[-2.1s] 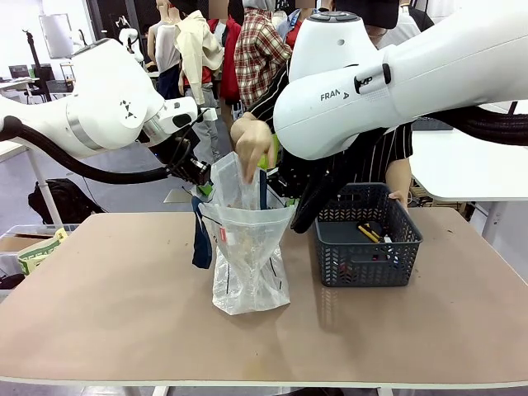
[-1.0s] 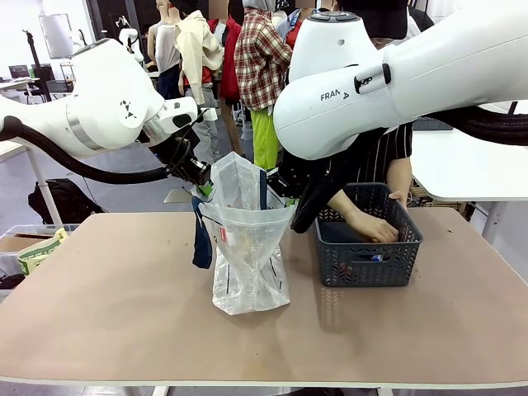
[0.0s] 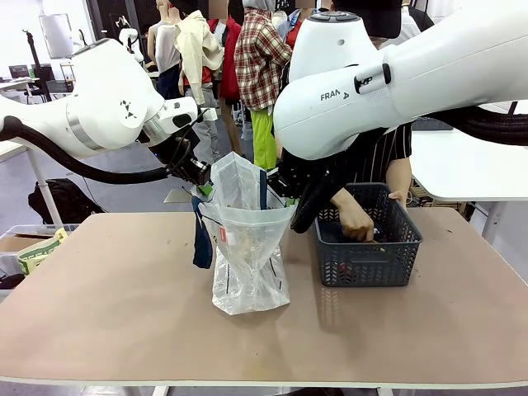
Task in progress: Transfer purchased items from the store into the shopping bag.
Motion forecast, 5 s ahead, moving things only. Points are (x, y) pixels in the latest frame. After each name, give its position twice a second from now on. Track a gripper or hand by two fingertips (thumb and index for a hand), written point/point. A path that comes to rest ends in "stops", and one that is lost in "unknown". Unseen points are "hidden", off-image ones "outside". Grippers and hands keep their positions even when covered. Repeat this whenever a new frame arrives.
dark gray perforated basket: (365, 236) (365, 236) (365, 236) (365, 236) (365, 236) (365, 236) (365, 236) (365, 236) (381, 214) (403, 177) (427, 156)
yellow utility knife: hidden (355, 257) (357, 245) (359, 233) hidden (240, 214) hidden hidden hidden hidden hidden
marker pens: (361, 252) (358, 254) (360, 239) (363, 223) hidden (246, 205) (249, 220) (249, 223) (249, 223) (249, 224) hidden
hand on the left: (371, 239)/(365, 250) (360, 247)/(352, 255) (356, 237)/(349, 246) (329, 194)/(323, 205) (276, 165)/(267, 173) (252, 205)/(233, 210) (274, 151)/(268, 160) (310, 201)/(305, 218) (336, 200)/(332, 213) (370, 161)/(387, 170) (406, 146)/(428, 153)
hand on the right: (389, 196)/(407, 212) (389, 196)/(407, 212) (389, 196)/(407, 212) (389, 196)/(407, 212) (389, 196)/(407, 212) (389, 196)/(407, 212) (389, 196)/(407, 212) (389, 196)/(405, 211) (388, 173)/(404, 178) (392, 143)/(402, 142) outside
robot's left gripper: (209, 192)/(209, 192) (209, 192)/(209, 192) (209, 192)/(209, 192) (209, 192)/(209, 192) (209, 192)/(209, 192) (209, 192)/(209, 192) (209, 192)/(209, 192) (209, 192)/(209, 192) (209, 192)/(209, 192) (214, 193)/(213, 193) (225, 184)/(224, 184)
robot's right gripper: (291, 209)/(290, 209) (291, 209)/(290, 209) (291, 209)/(290, 209) (291, 209)/(290, 209) (291, 209)/(290, 209) (291, 209)/(290, 209) (291, 209)/(290, 209) (291, 209)/(290, 209) (291, 209)/(290, 209) (284, 211)/(283, 211) (265, 214)/(264, 214)

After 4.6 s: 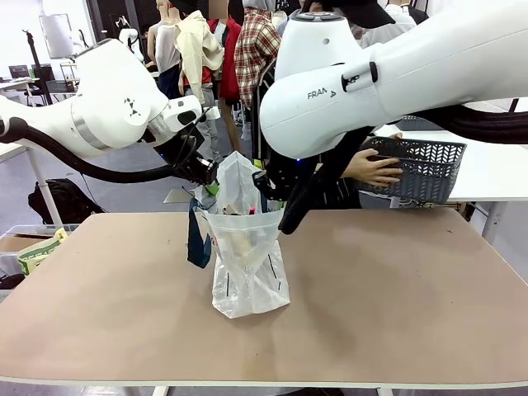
translucent white shopping bag: (244, 241) (240, 245) (237, 250) (235, 252) (234, 254) stops
dark gray perforated basket: (408, 169) (432, 153) (456, 137) (466, 144) (475, 151) (478, 153) stops
hand on the left: (377, 152)/(399, 160) (413, 144)/(436, 152) (450, 136)/(472, 144) (460, 140)/(482, 149) (470, 143)/(491, 155) (474, 144)/(495, 158) (474, 144)/(495, 158) (474, 144)/(495, 158) (474, 144)/(495, 157) (473, 125)/(489, 135) (436, 108)/(450, 112)
hand on the right: (393, 137)/(402, 134) outside outside outside (437, 140)/(451, 134) (440, 134)/(452, 129) (442, 131)/(452, 128) (443, 131)/(452, 128) (442, 131)/(453, 128) (449, 121)/(459, 127) outside
robot's left gripper: (217, 192)/(216, 192) (226, 183)/(225, 183) (235, 176)/(221, 181) (238, 175)/(223, 182) (238, 180)/(223, 186) (236, 180)/(222, 185) (239, 178)/(227, 185) (239, 178)/(228, 185) (242, 178)/(231, 185) stops
robot's right gripper: (279, 212)/(278, 212) (264, 213)/(263, 213) (251, 208)/(250, 208) (233, 211)/(232, 211) (228, 213)/(227, 213) (223, 214)/(222, 214) (221, 213)/(220, 213) stops

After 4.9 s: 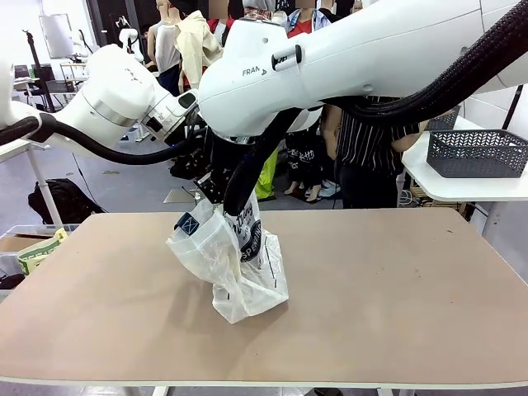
translucent white shopping bag: (231, 252) (231, 252) (232, 252) (232, 252) (232, 252) (232, 251) (232, 250) (233, 249) (231, 246) (229, 242) (214, 226)
dark gray perforated basket: (425, 116) (431, 117) (437, 120) (446, 128) (455, 137) stops
hand on the left: (437, 107)/(452, 111) (431, 111)/(443, 116) (430, 117)/(441, 122) (450, 127)/(462, 132) (470, 137)/(483, 143) (470, 140)/(485, 148) (465, 141)/(483, 152) stops
robot's left gripper: (243, 181)/(231, 188) (242, 183)/(230, 188) (238, 186)/(235, 187) (237, 186)/(237, 187) (237, 186)/(237, 187) (238, 187)/(237, 187) (238, 186)/(238, 187) (236, 186)/(236, 186) (233, 186)/(232, 187) (229, 183)/(229, 183) (216, 166)/(215, 166)
robot's right gripper: (217, 215)/(216, 215) (217, 215)/(216, 215) (218, 215)/(217, 215) (218, 215)/(217, 215) (218, 215)/(217, 215) (221, 216)/(215, 217) (234, 203)/(208, 209) (269, 183)/(229, 190) (341, 186)/(299, 186) (419, 191)/(372, 184) (428, 196)/(381, 187)

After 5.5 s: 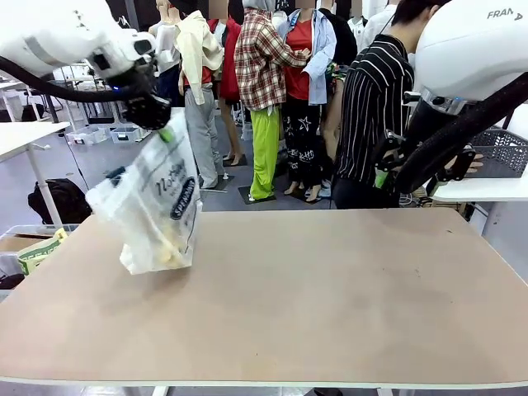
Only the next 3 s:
translucent white shopping bag: (151, 200) (102, 220) (93, 225) (84, 229) (74, 233) stops
robot's left gripper: (171, 141)/(170, 141) (121, 153)/(120, 153) (102, 169)/(101, 169) (101, 169)/(88, 170) (112, 138)/(83, 142) (189, 127)/(157, 133) (228, 169)/(199, 176)

